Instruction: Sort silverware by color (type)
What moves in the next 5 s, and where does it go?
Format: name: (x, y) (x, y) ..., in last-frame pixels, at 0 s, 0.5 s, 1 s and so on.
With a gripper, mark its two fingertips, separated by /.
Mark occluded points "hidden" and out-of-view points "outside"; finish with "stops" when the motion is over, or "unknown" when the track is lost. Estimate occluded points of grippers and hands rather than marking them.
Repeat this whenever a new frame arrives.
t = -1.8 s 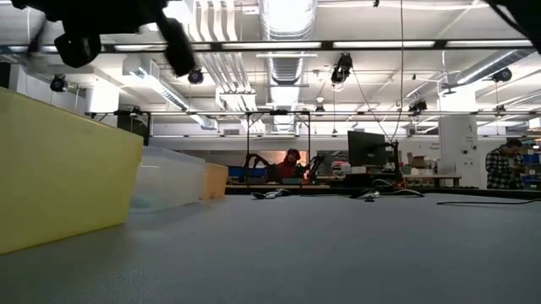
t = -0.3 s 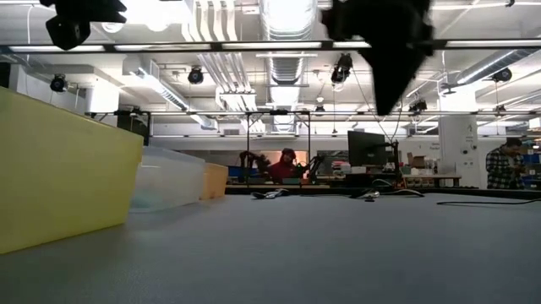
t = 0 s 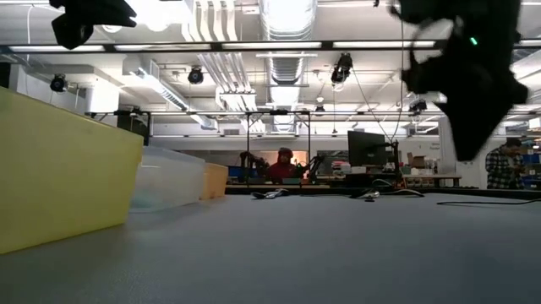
black spoon: (500, 203) (500, 203) (500, 203) (452, 161) (328, 81) (233, 43) (172, 41) (174, 41) (176, 42) hidden hidden
robot's left gripper: (136, 24)/(137, 18) (135, 25)/(137, 21) (129, 21)/(131, 16) (130, 20)/(131, 16) (142, 40)/(144, 35) (163, 37)/(166, 20) (162, 35)/(167, 20) (165, 21)/(165, 21) (165, 9)/(165, 9) outside outside
robot's right gripper: (466, 162)/(471, 161) (511, 193)/(523, 190) (528, 217)/(537, 214) (506, 206)/(507, 206) (303, 48)/(303, 48) (213, 66)/(213, 66) (175, 54)/(175, 54) (178, 53)/(178, 53) (210, 61)/(219, 68) (330, 40)/(335, 46) (443, 8)/(440, 20)

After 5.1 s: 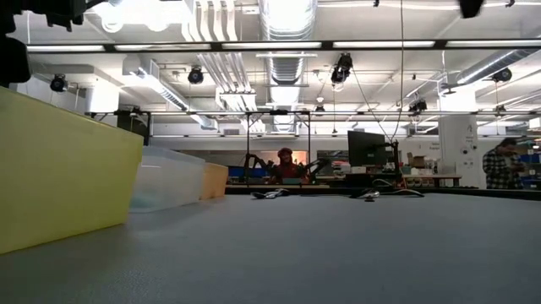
green-handled spoon: hidden hidden hidden hidden hidden hidden (319, 89) (284, 82) (244, 72) (212, 63) (209, 55)
robot's left gripper: outside outside outside outside outside outside outside (206, 8)/outside (212, 48)/(211, 33) (204, 45)/(204, 32) (207, 42)/(208, 30)
robot's right gripper: (482, 6)/(476, 17) outside outside outside outside outside (328, 95)/(329, 97) (240, 56)/(241, 59) (200, 61)/(201, 63) (208, 61)/(210, 63) (204, 51)/(206, 53)

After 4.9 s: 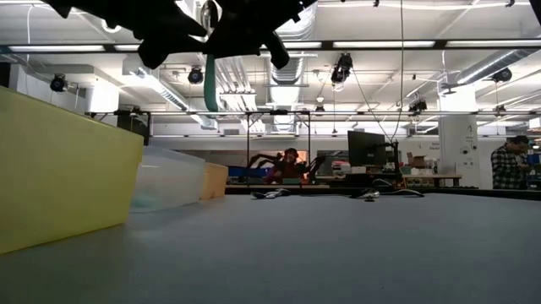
green-handled spoon: (210, 57) (207, 50) (208, 51) (125, 76) (98, 88) hidden hidden hidden hidden hidden hidden
grey-handled utensil: hidden hidden hidden hidden hidden hidden hidden hidden hidden (350, 138) (293, 86)
robot's left gripper: (204, 47)/(205, 35) (212, 36)/(213, 31) (212, 33)/(212, 33) (140, 69)/(140, 69) (106, 91)/(106, 91) (114, 104)/(109, 96) (139, 94)/(135, 84) (144, 93)/(138, 83) (147, 93)/(140, 83) (166, 92)/(162, 84) (195, 95)/(194, 89)
robot's right gripper: (206, 54)/(208, 56) (202, 46)/(204, 48) (203, 43)/(211, 51) (284, 39)/(295, 55) (411, 56)/(426, 68) outside outside outside outside (439, 187)/(442, 188) (294, 93)/(296, 93)

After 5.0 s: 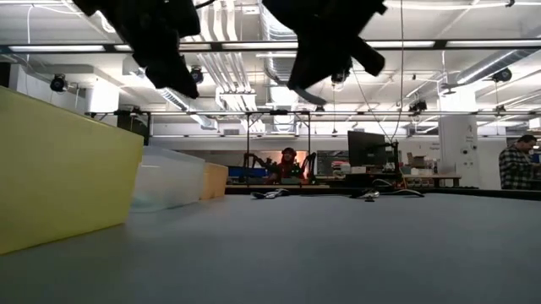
grey-handled utensil: (293, 86) (269, 74) (254, 59) (250, 53) (240, 68) (183, 129) (175, 147) hidden hidden hidden hidden
robot's left gripper: (195, 95)/(194, 89) (236, 57)/(236, 48) (242, 60)/(243, 52) (247, 45)/(247, 37) (243, 55)/(243, 55) (192, 124)/(192, 124) (169, 138)/(172, 139) (198, 121)/(202, 117) (207, 106)/(210, 96) (222, 60)/(222, 46) (221, 36)/(219, 20)
robot's right gripper: (294, 93)/(296, 93) (271, 80)/(272, 80) (255, 64)/(256, 65) (249, 58)/(250, 58) (252, 63)/(255, 65) (331, 103)/(341, 108) (391, 102)/(405, 107) outside outside outside outside

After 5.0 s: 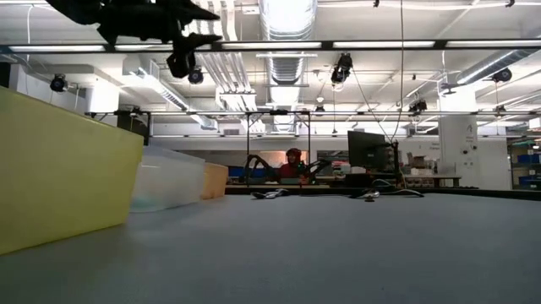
green-handled spoon: hidden hidden (449, 206) (329, 175) (258, 143) (222, 93) (221, 75) (215, 66) (209, 63) (184, 76) (145, 99)
robot's left gripper: (221, 36)/(219, 20) (195, 38)/(192, 21) (191, 68)/(189, 52) (186, 75)/(183, 60) (190, 92)/(189, 81) (195, 101)/(194, 91) (210, 89)/(212, 81) (216, 78)/(220, 69) (219, 82)/(222, 77) (218, 80)/(219, 79) (141, 122)/(141, 121)
robot's right gripper: outside outside (397, 204)/(398, 204) (277, 176)/(277, 176) (244, 139)/(245, 139) (220, 93)/(221, 94) (219, 66)/(220, 66) (213, 58)/(214, 58) (208, 51)/(209, 51) (213, 58)/(216, 60) (279, 88)/(285, 90)

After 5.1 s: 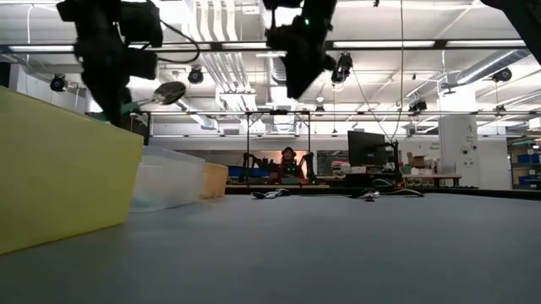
black knife: (333, 196) (333, 196) (333, 196) (333, 196) (333, 196) (334, 195) (326, 176) (303, 134) (279, 92) (255, 51) (246, 16)
robot's left gripper: (120, 127)/(119, 126) (103, 133)/(101, 125) (157, 116)/(161, 102) (189, 98)/(194, 83) (199, 94)/(205, 80) (201, 93)/(207, 78) (203, 88)/(208, 73) (250, 97)/(254, 81) (259, 86)/(263, 70) (211, 92)/(214, 76) (127, 83)/(131, 68)
robot's right gripper: (290, 98)/(295, 99) (338, 155)/(341, 153) (363, 182)/(367, 181) (337, 184)/(341, 184) (332, 205)/(336, 205) (335, 207)/(335, 207) (318, 179)/(318, 179) (286, 131)/(286, 131) (273, 78)/(273, 78) (247, 49)/(247, 49) outside

